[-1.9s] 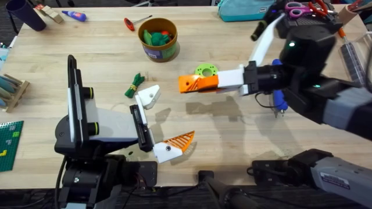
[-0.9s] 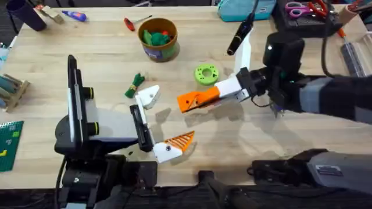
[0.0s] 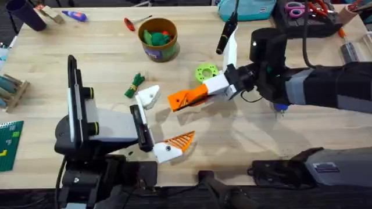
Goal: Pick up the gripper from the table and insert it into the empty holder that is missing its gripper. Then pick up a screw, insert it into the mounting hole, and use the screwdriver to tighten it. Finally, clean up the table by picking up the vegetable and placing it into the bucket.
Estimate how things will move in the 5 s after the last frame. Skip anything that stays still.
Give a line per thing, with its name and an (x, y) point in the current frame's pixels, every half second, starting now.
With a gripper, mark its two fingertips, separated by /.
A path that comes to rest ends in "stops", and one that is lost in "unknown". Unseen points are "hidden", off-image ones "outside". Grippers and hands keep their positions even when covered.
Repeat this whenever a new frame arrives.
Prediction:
orange ribbed gripper finger: (184, 99) (188, 98) (188, 103) (183, 103) (177, 100) (174, 99) (173, 99) (172, 99) (169, 98) (165, 97) (162, 96)
robot's right gripper: (189, 98)/(189, 98) (193, 98)/(193, 98) (193, 103)/(193, 103) (187, 101)/(187, 101) (181, 99)/(181, 99) (179, 98)/(179, 98) (178, 99)/(178, 99) (177, 98)/(177, 98) (174, 99)/(174, 99) (171, 95)/(171, 95) (164, 95)/(164, 95)

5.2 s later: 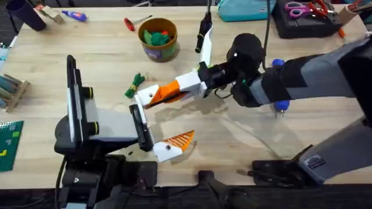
robot's right gripper: (163, 94)/(163, 94) (162, 94)/(162, 94) (162, 95)/(162, 95) (163, 96)/(163, 96) (163, 96)/(163, 96) (163, 96)/(163, 96) (163, 95)/(164, 98) (162, 94)/(164, 101) (172, 75)/(174, 86) (184, 40)/(191, 52) (196, 53)/(219, 48)

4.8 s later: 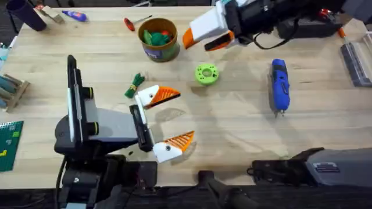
robot's right gripper: (188, 44)/(207, 46) (202, 63)/(225, 53) (206, 74)/(226, 64) (204, 75)/(222, 64) (208, 77)/(223, 67) (209, 78)/(220, 71) (208, 77)/(219, 70) (209, 76)/(218, 70) (210, 75)/(217, 70) stops

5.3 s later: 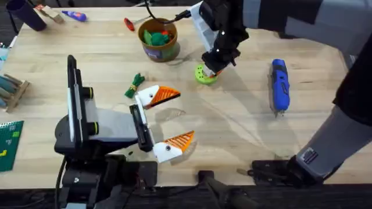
robot's right gripper: (214, 74)/(214, 74) (214, 73)/(214, 73) (215, 69)/(215, 69) (214, 48)/(214, 48) (193, 45)/(193, 45) (168, 46)/(168, 46) (146, 67)/(146, 67) (147, 78)/(147, 78) (149, 84)/(149, 84) stops

